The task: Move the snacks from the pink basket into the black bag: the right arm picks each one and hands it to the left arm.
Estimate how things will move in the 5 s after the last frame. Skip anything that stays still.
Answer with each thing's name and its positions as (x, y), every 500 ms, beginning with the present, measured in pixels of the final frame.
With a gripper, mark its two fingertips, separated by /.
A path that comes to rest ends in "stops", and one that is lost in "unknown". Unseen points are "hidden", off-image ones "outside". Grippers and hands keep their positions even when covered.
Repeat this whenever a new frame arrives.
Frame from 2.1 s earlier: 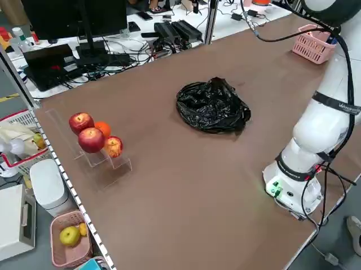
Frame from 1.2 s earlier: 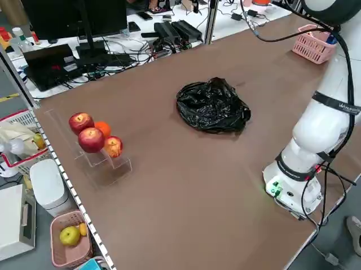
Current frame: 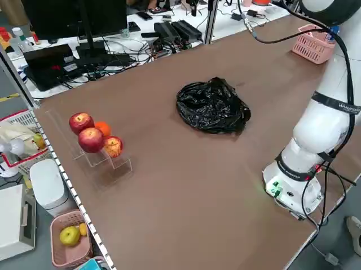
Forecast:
blue Oreo box: (333, 33) (328, 31) (322, 28) (313, 25) (301, 21) (289, 17) (281, 13) (279, 12) (279, 13) (279, 15) (280, 16)
left gripper: (192, 16)/(195, 17) (201, 19)/(204, 20) (210, 22)/(214, 23) (221, 22)/(225, 23) (234, 19)/(238, 21) (247, 16)/(251, 18) (263, 9)/(267, 12) (270, 7)/(274, 11) (270, 8)/(275, 13) (270, 10)/(276, 16) (270, 13)/(278, 18)
right gripper: (331, 30)/(337, 34) (326, 27)/(332, 31) (321, 24)/(327, 28) (312, 19)/(319, 24) (302, 14)/(309, 19) (292, 9)/(299, 14) (287, 5)/(294, 10) (287, 4)/(293, 9) (287, 4)/(293, 10) (287, 4)/(295, 10) (289, 4)/(298, 10)

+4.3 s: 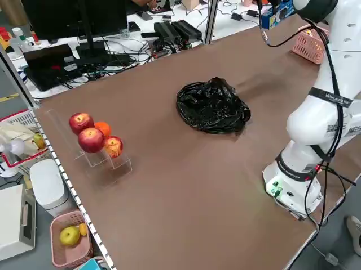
blue Oreo box: (279, 14) (279, 16) (280, 17) (277, 21) (262, 33) (246, 45) (234, 60) (223, 76) (213, 93) (209, 100) (209, 100)
left gripper: (270, 10)/(275, 15) (270, 12)/(277, 17) (270, 14)/(278, 19) (267, 18)/(276, 24) (252, 29)/(260, 35) (237, 40)/(243, 46) (224, 50)/(231, 57) (212, 60)/(220, 67) (201, 71)/(210, 77) (199, 57)/(207, 62) (204, 28)/(209, 31)
right gripper: (287, 5)/(293, 10) (289, 4)/(297, 10) (291, 4)/(301, 9) (292, 3)/(303, 9) outside outside outside outside outside outside outside

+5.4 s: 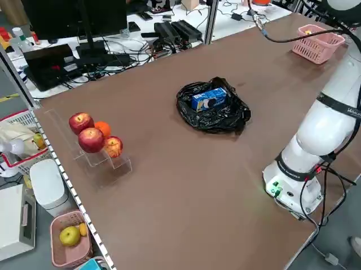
right gripper: (331, 16)/(342, 21) (323, 22)/(336, 25) (315, 28)/(331, 29) (315, 28)/(331, 30) (315, 27)/(330, 30) (315, 26)/(330, 30) (314, 26)/(329, 31) (310, 29)/(324, 33) (307, 32)/(320, 36) (305, 33)/(318, 37) (304, 33)/(317, 38)

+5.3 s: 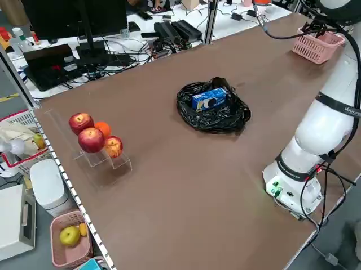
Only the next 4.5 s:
small yellow snack packet: (311, 35) hidden hidden hidden hidden hidden hidden (328, 36) (326, 31) (324, 27)
right gripper: (303, 33)/(316, 38) (305, 34)/(317, 39) (306, 35)/(317, 40) (308, 36)/(316, 40) (310, 36)/(316, 39) (314, 35)/(318, 38) (319, 33)/(324, 36) (324, 31)/(328, 33) (322, 26)/(327, 28) (321, 21)/(326, 23)

